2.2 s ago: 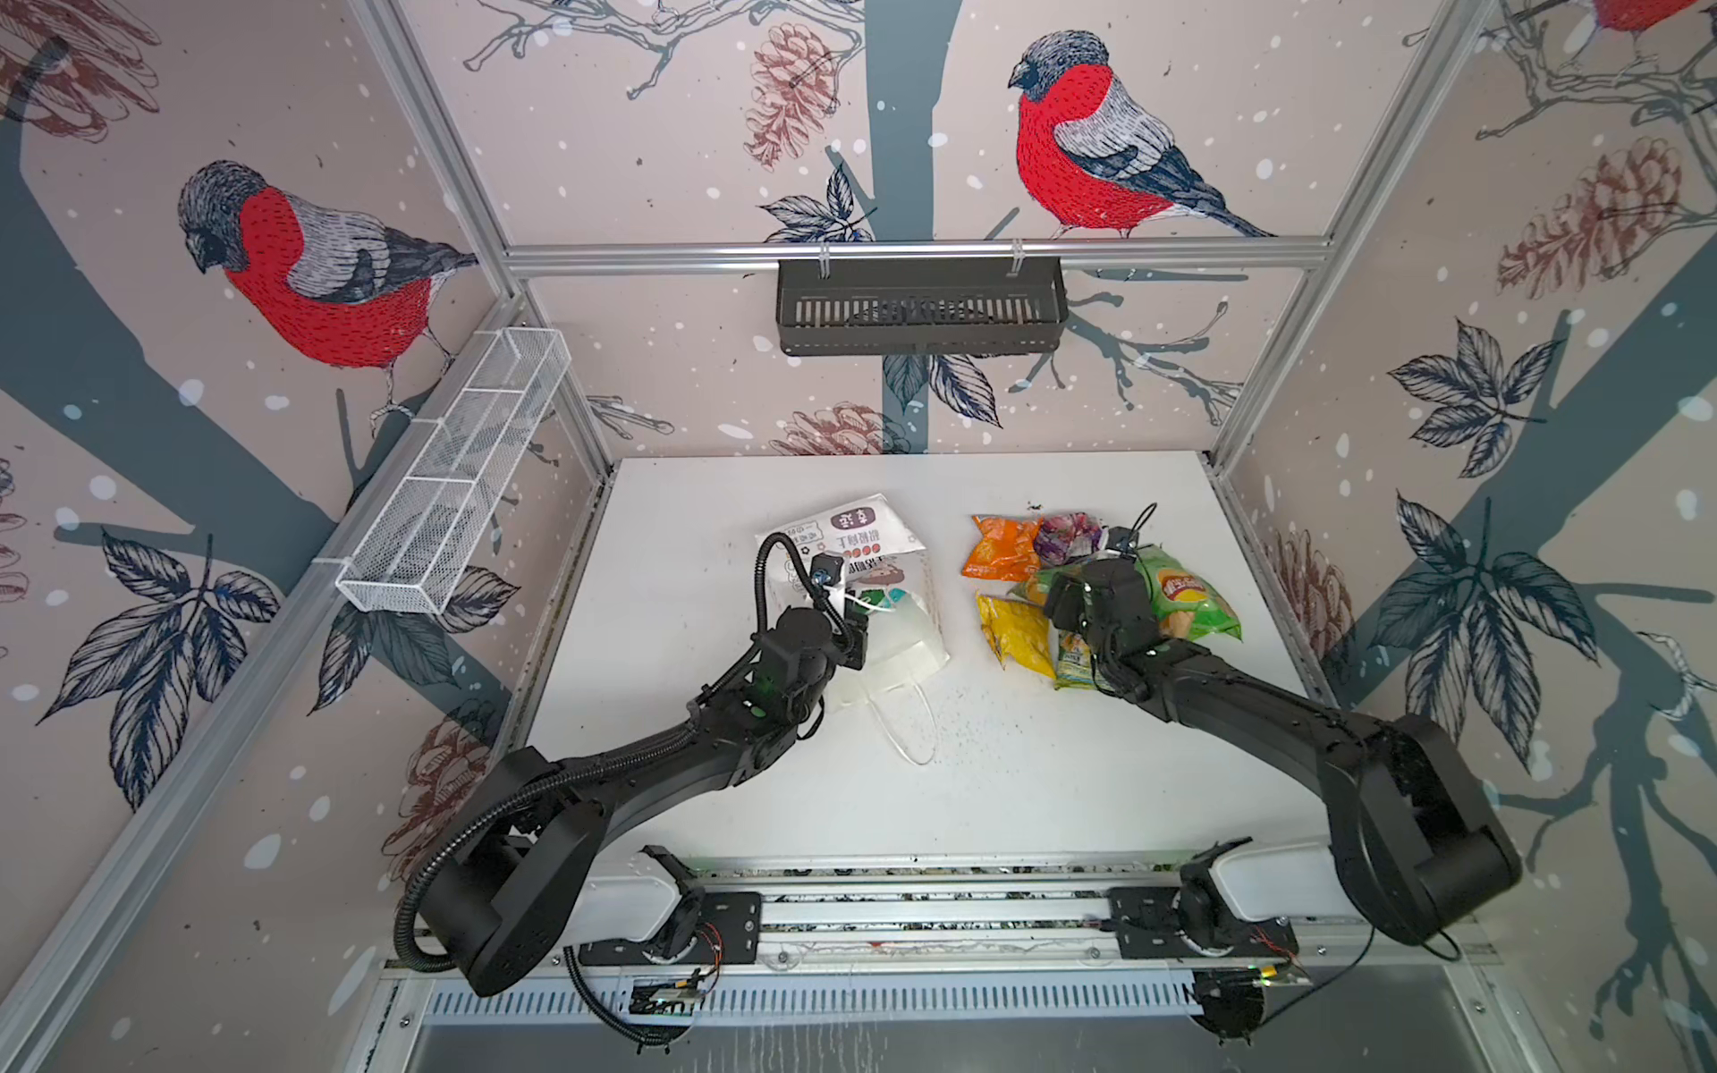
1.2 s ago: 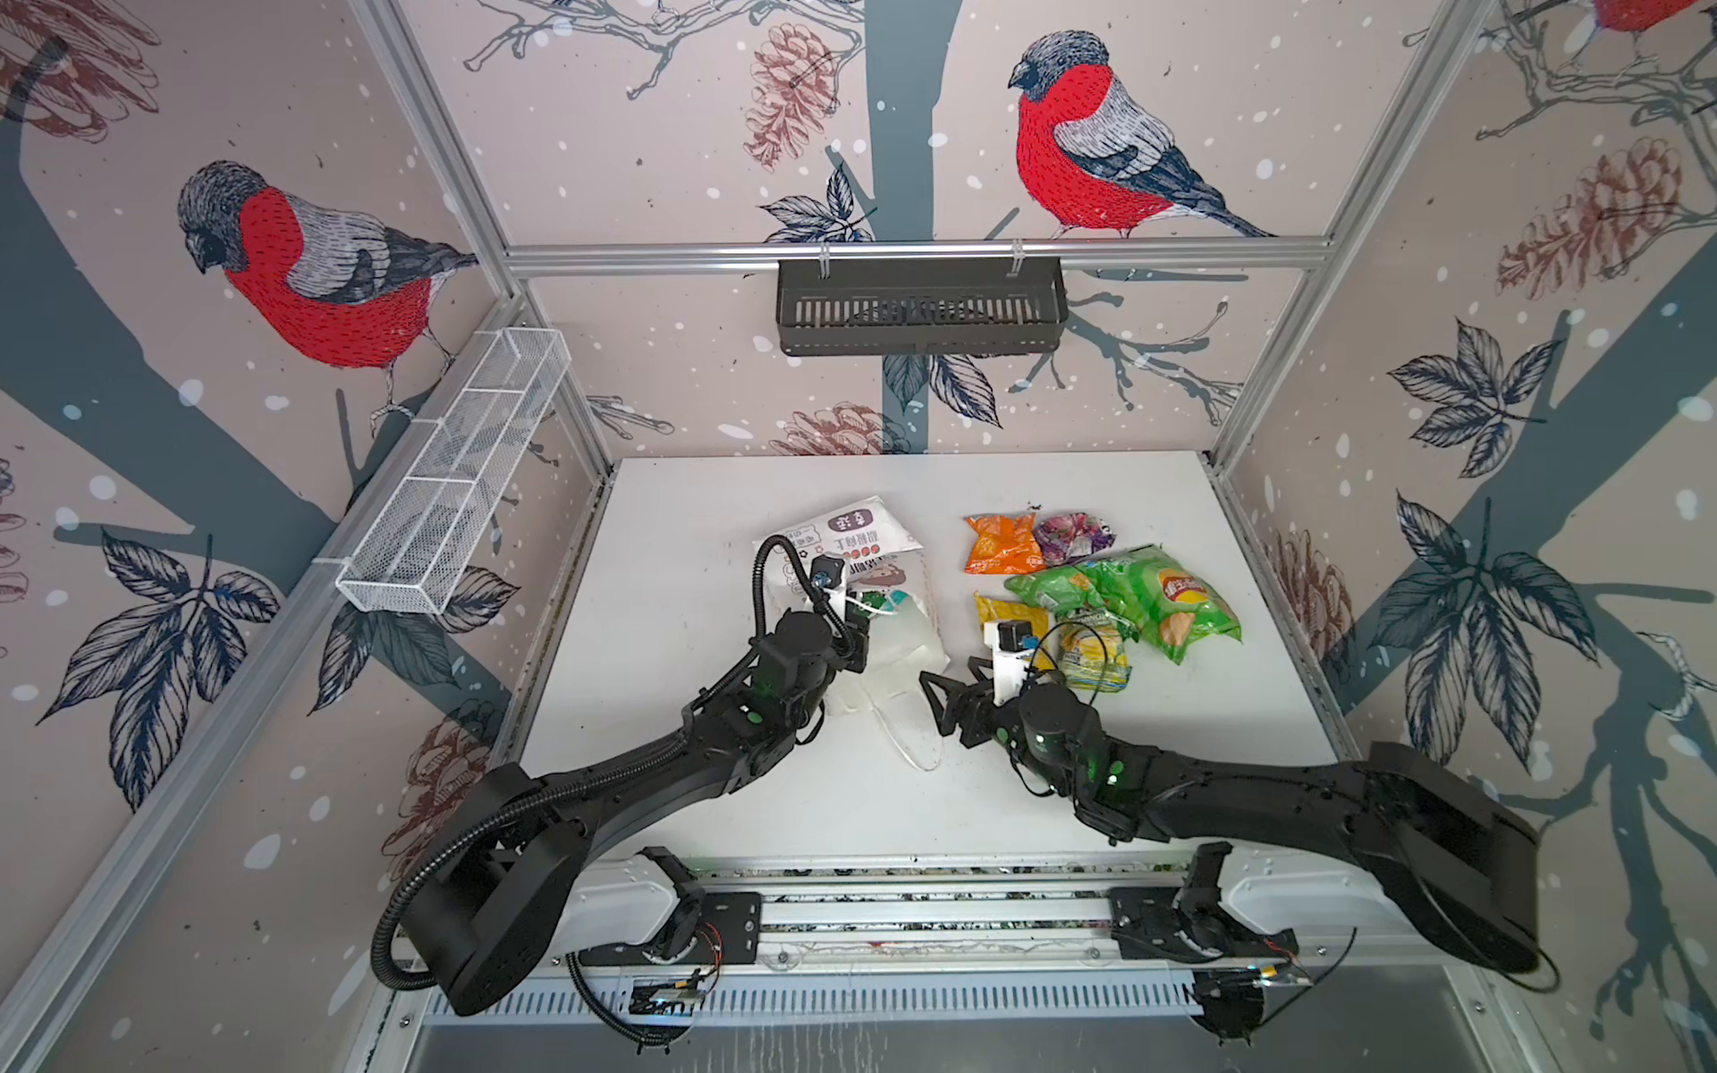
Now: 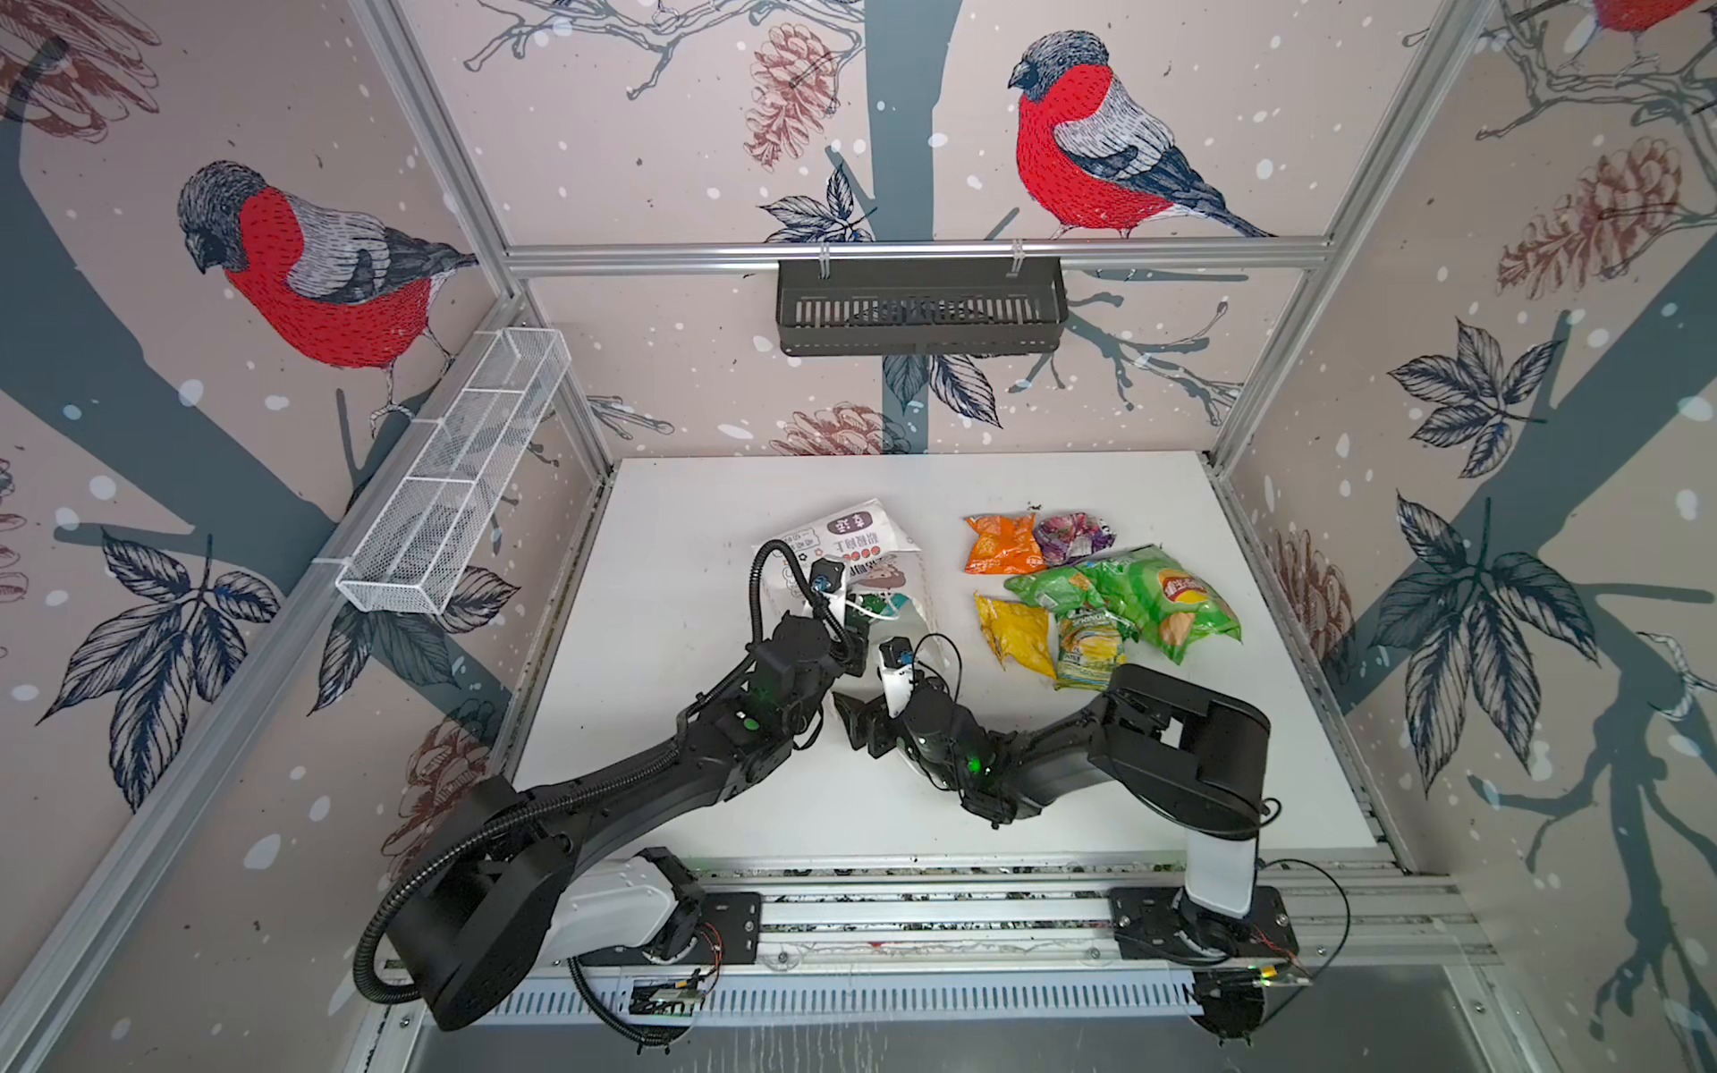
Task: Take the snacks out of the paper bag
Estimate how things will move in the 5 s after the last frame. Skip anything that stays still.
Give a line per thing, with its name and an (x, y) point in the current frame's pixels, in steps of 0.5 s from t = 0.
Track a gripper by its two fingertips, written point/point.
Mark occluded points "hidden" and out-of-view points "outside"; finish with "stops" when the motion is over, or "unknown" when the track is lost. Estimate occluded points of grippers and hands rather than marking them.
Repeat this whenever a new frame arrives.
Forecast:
yellow-green candy packet: hidden hidden hidden hidden hidden hidden hidden hidden (864, 633) (868, 643) (886, 660)
robot's right gripper: (834, 695)/(877, 672) (831, 683)/(871, 661) (825, 676)/(866, 655) (809, 651)/(863, 629) (797, 642)/(851, 625) (791, 629)/(841, 618) (811, 622)/(824, 619) (828, 623)/(830, 622) (845, 648)/(847, 647) (861, 670)/(863, 669) (878, 696)/(881, 695)

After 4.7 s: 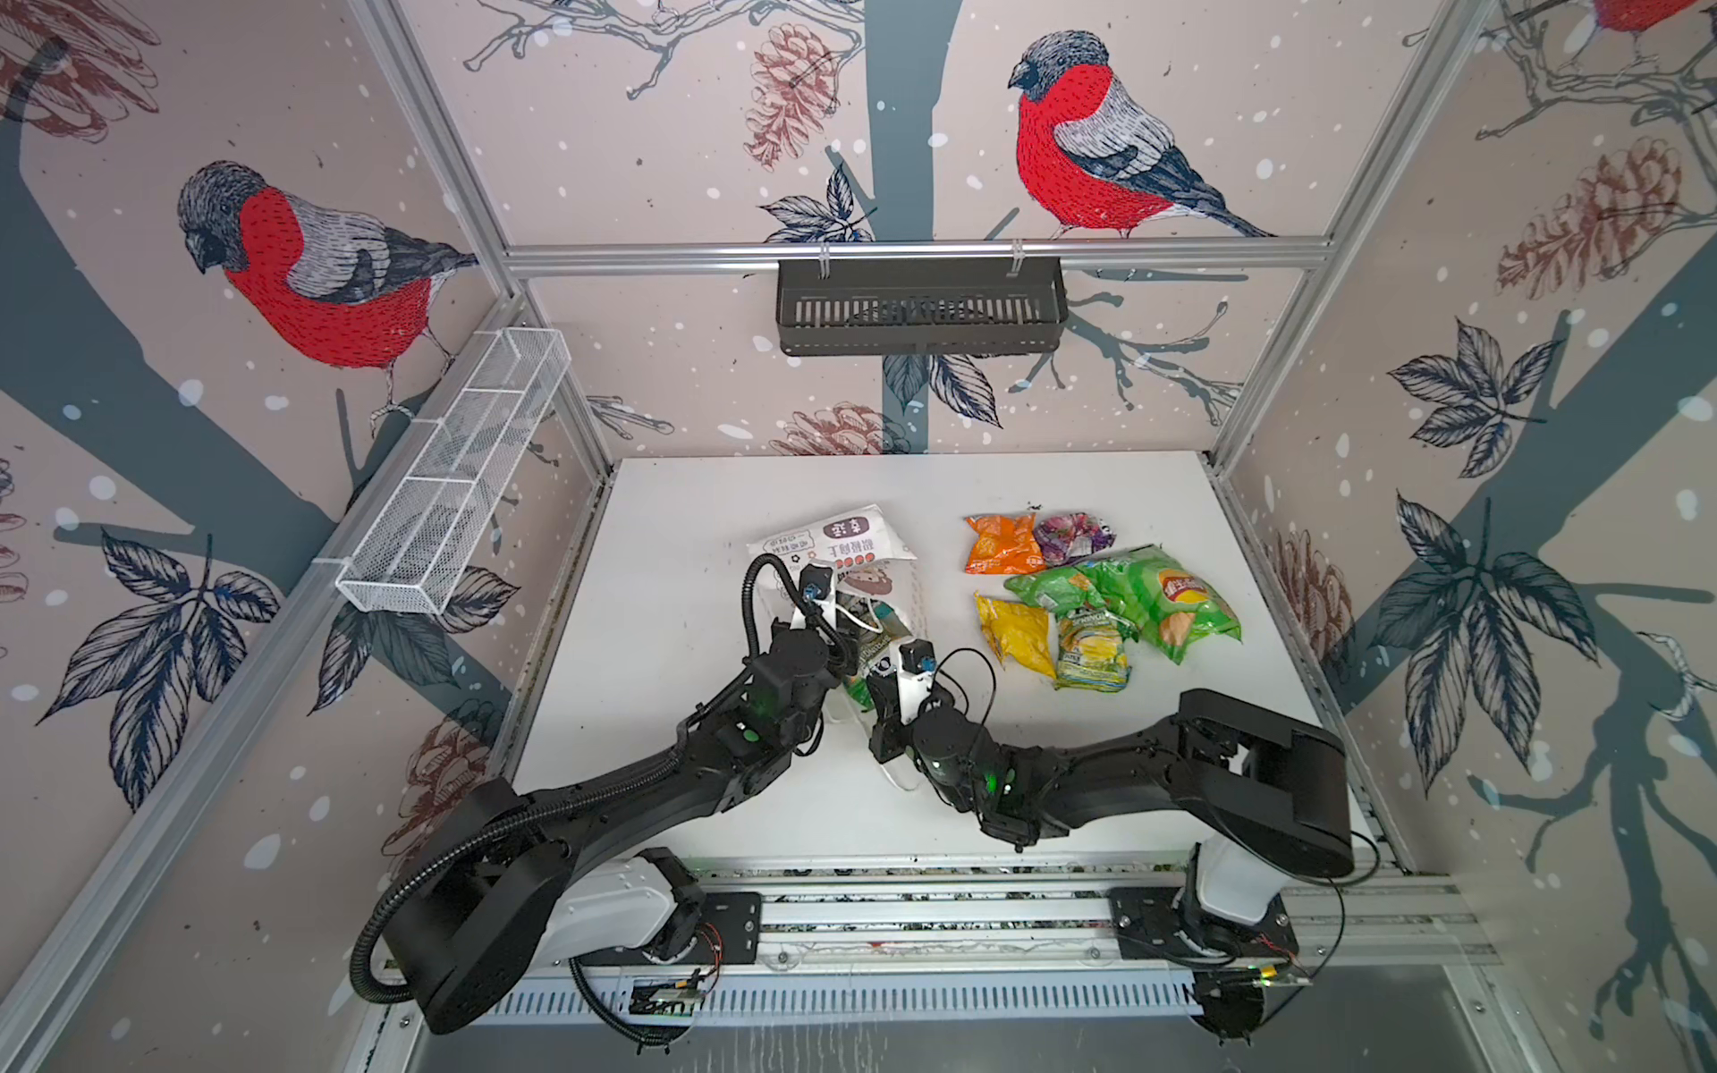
yellow-green candy packet: (872, 652) (899, 668) (933, 666) (987, 663) (1061, 645) (1093, 627) (1081, 631) (1046, 638) stops
yellow snack packet: (1017, 633) (1017, 633) (1017, 633) (1017, 633) (1017, 633) (1017, 633) (1005, 638) (960, 630) stops
robot's right gripper: (867, 680)/(869, 679) (899, 696)/(902, 695) (944, 684)/(946, 684) (1010, 675)/(1012, 675) (1076, 657)/(1079, 657) (1115, 623)/(1117, 624) (1076, 594)/(1123, 608) (1038, 598)/(1090, 606) (967, 653)/(1019, 645) (918, 683)/(968, 669) (872, 705)/(917, 681)

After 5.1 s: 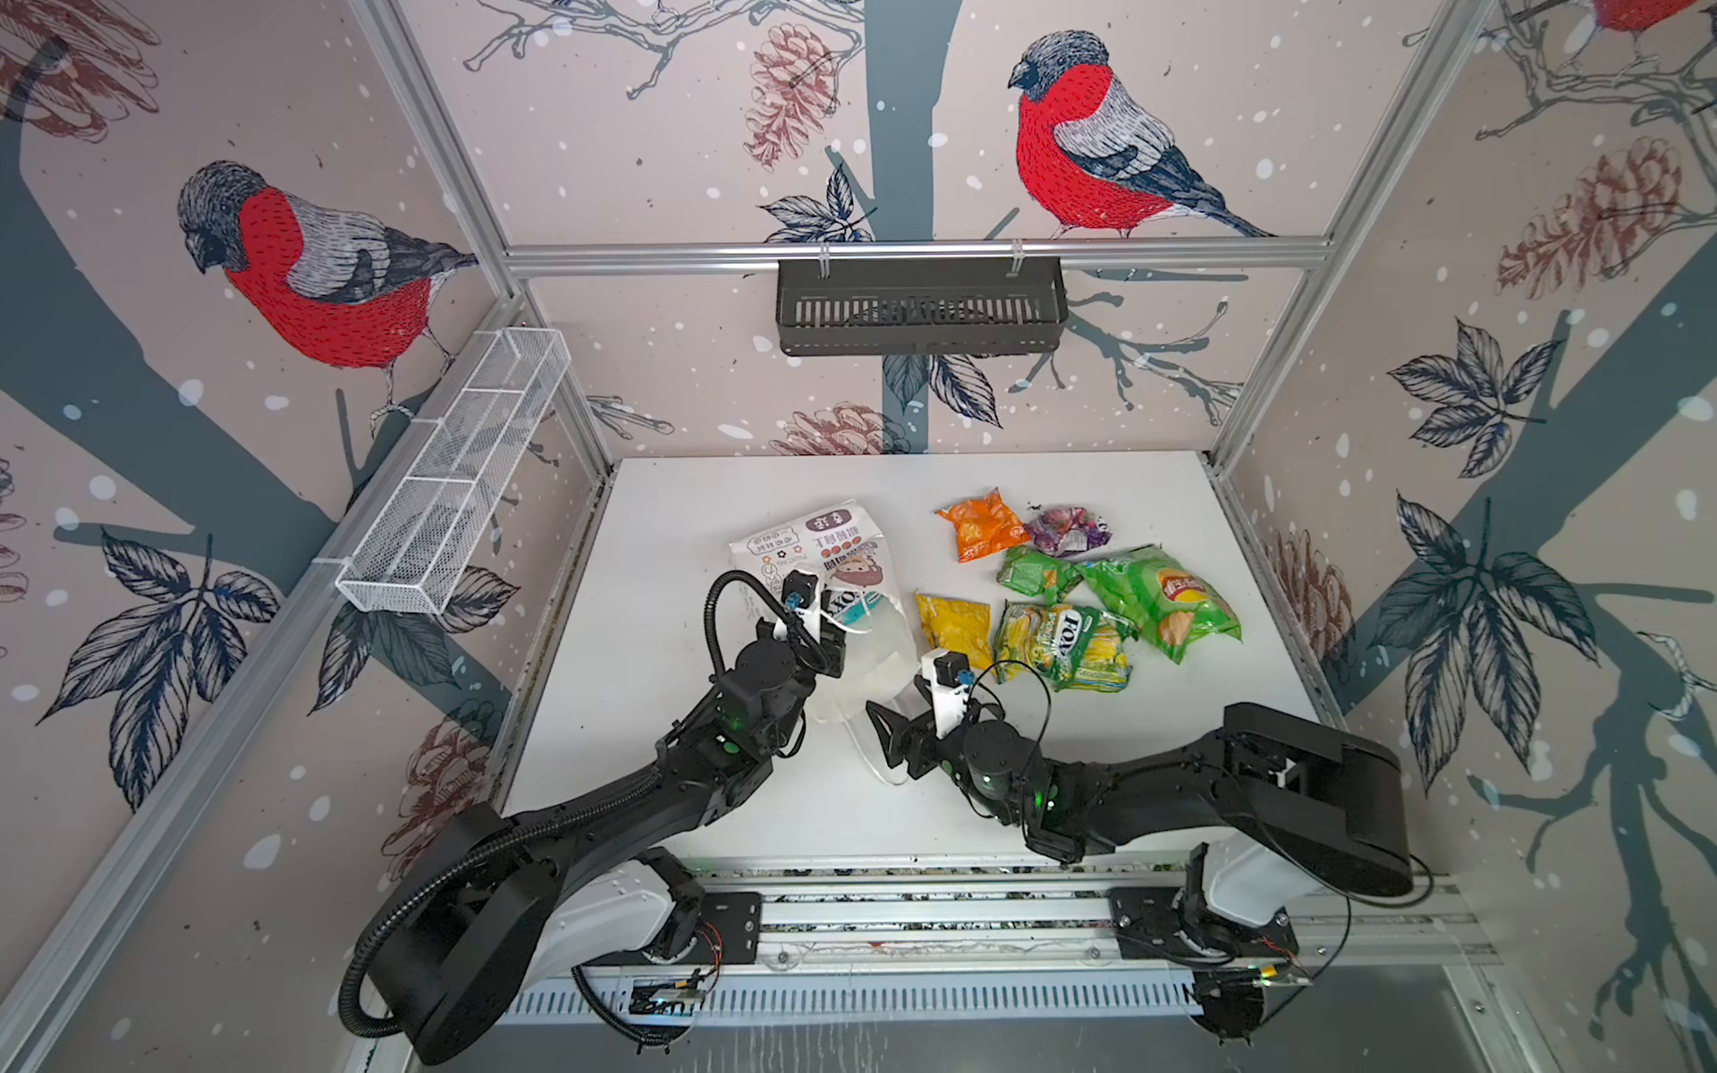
robot's left gripper: (826, 588)/(828, 588) (834, 580)/(837, 581) (849, 582)/(851, 583) (848, 585)/(851, 586) (858, 588)/(860, 589) (860, 590)/(862, 591) (864, 593)/(867, 594) stops
robot's right gripper: (868, 705)/(913, 680) (852, 698)/(892, 673) (851, 687)/(894, 664) (843, 692)/(889, 667) (833, 695)/(886, 667) (837, 669)/(894, 643) (842, 647)/(900, 625) (831, 634)/(889, 616) (847, 621)/(907, 613) (858, 622)/(891, 617) (860, 625)/(881, 619)

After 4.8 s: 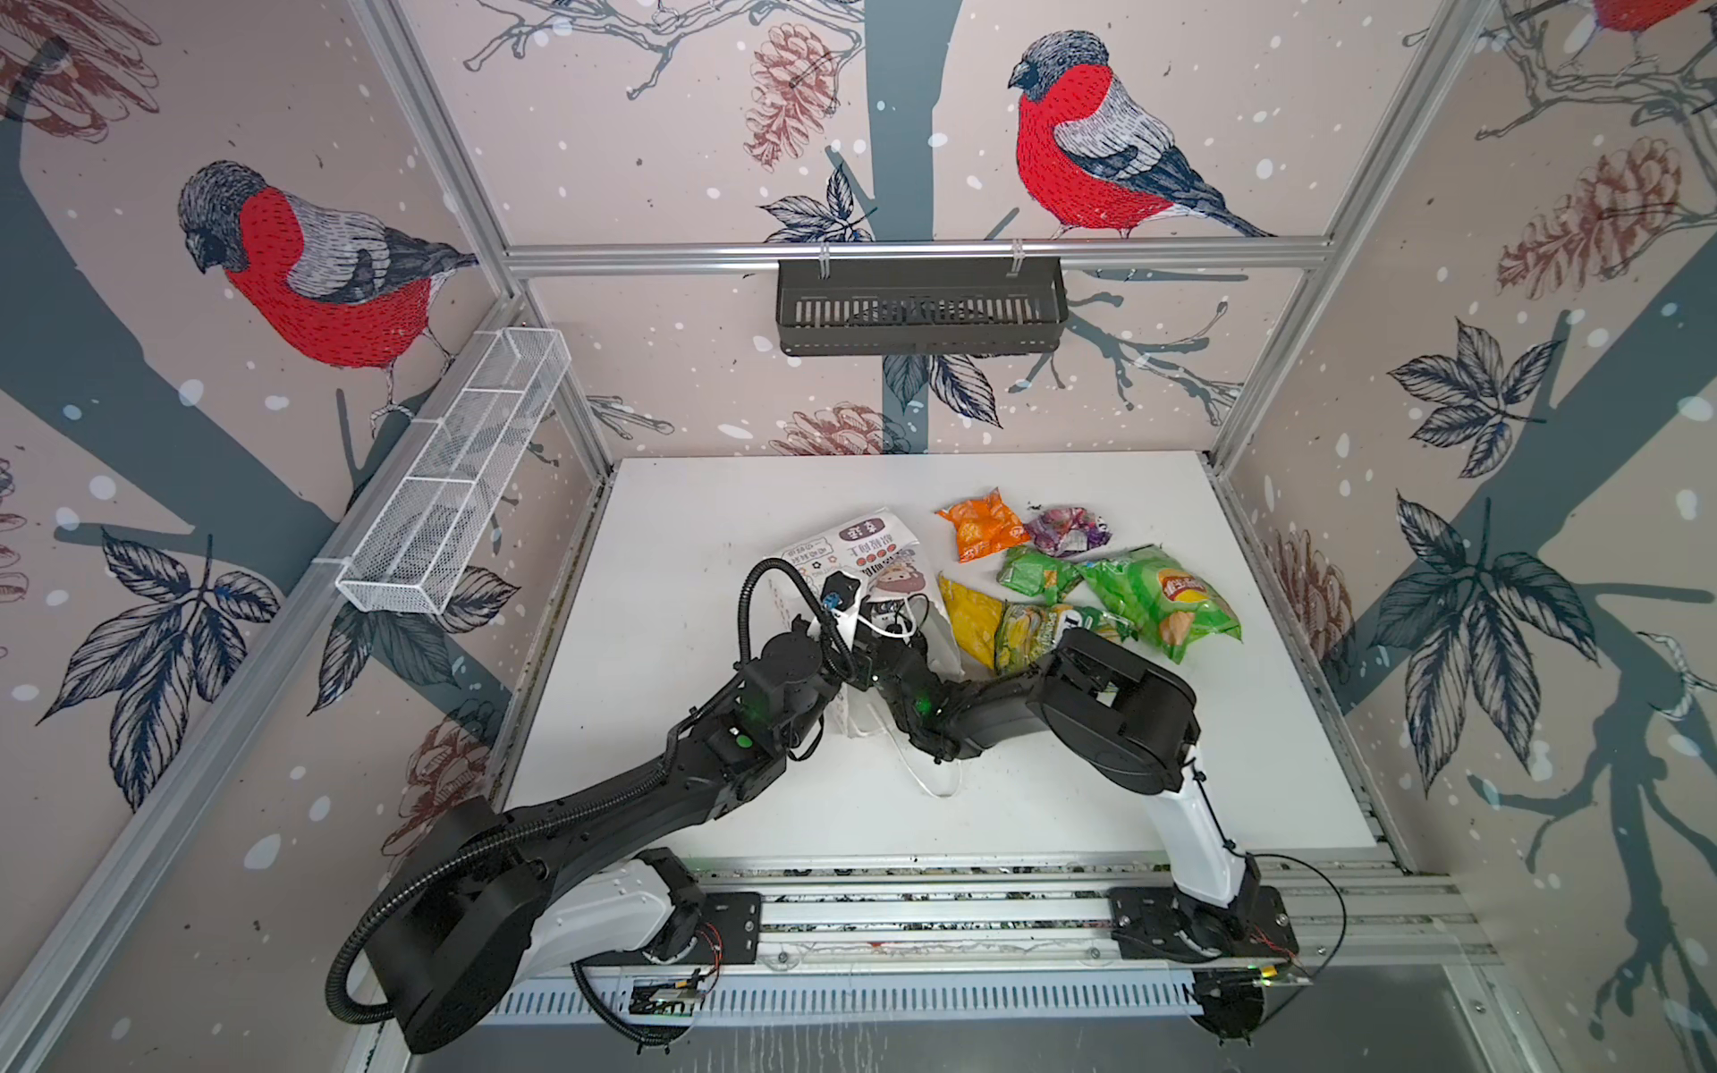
printed paper bag: (853, 614) (848, 612) (843, 610) (836, 604) (826, 596) (813, 606) stops
teal candy packet: hidden hidden hidden (917, 621) (976, 613) (1078, 582) (1022, 571) (942, 558) stops
orange snack packet: (982, 523) (982, 523) (982, 523) (982, 523) (982, 523) (982, 523) (982, 523) (974, 488) (974, 471) stops
robot's left gripper: (871, 600)/(874, 601) (868, 600)/(871, 601) (842, 593)/(845, 593) (811, 594)/(814, 595) (808, 591)/(811, 591) (804, 600)/(807, 601) (807, 604)/(809, 604) (807, 605)/(810, 606) (776, 600)/(848, 614) (789, 600)/(859, 622) (812, 606)/(880, 630)
robot's right gripper: (854, 627)/(886, 619) (868, 623)/(870, 622) (886, 629)/(889, 628) (913, 651)/(915, 650) (983, 628)/(985, 627) (1061, 581)/(1063, 581) (1011, 564)/(1013, 564) (968, 554)/(1025, 560) (1018, 544)/(1085, 553) (1058, 553)/(1127, 567) (1077, 555)/(1145, 572)

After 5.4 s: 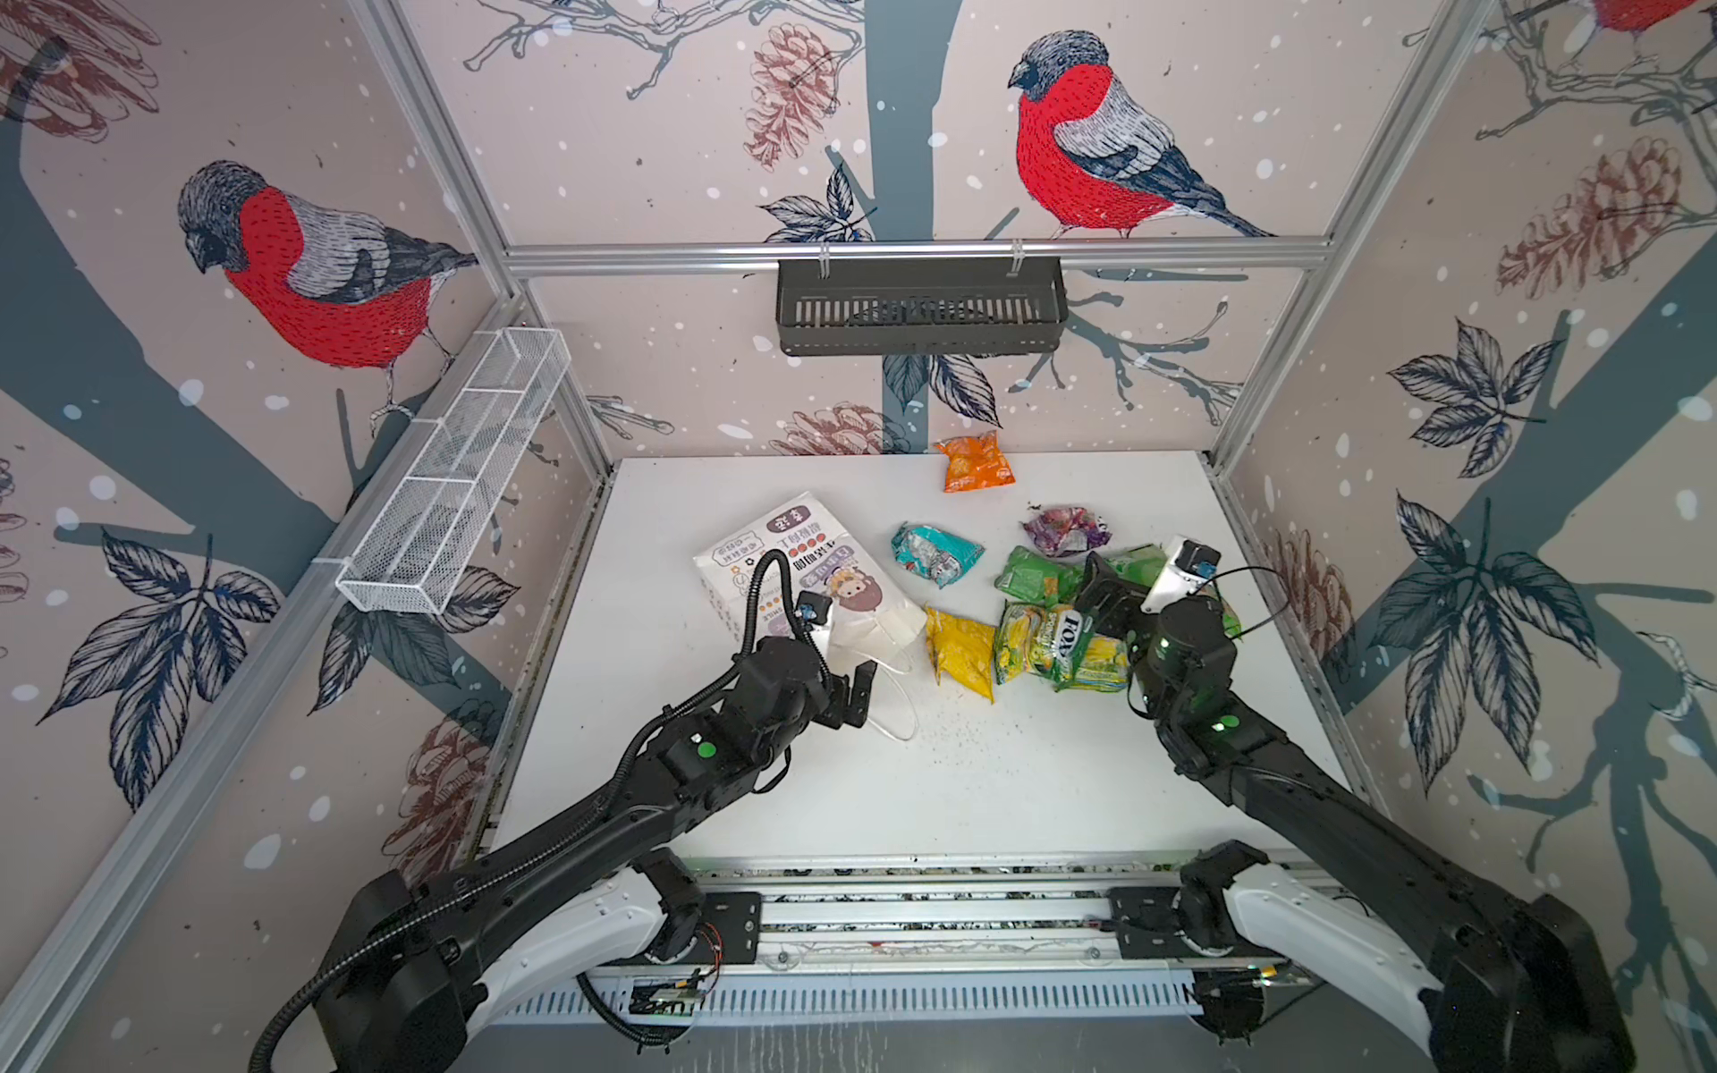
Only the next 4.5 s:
robot's left gripper: (807, 641)/(874, 663) (773, 636)/(842, 654) (690, 608)/(762, 598) (664, 604)/(734, 592) (659, 624)/(729, 613) (655, 620)/(724, 609) (639, 612)/(707, 595) stops
robot's right gripper: (1092, 555)/(1158, 575) (1116, 559)/(1181, 582) (1184, 607)/(1256, 644) (1193, 608)/(1261, 647) (1195, 603)/(1262, 641) (1164, 600)/(1233, 625) stops

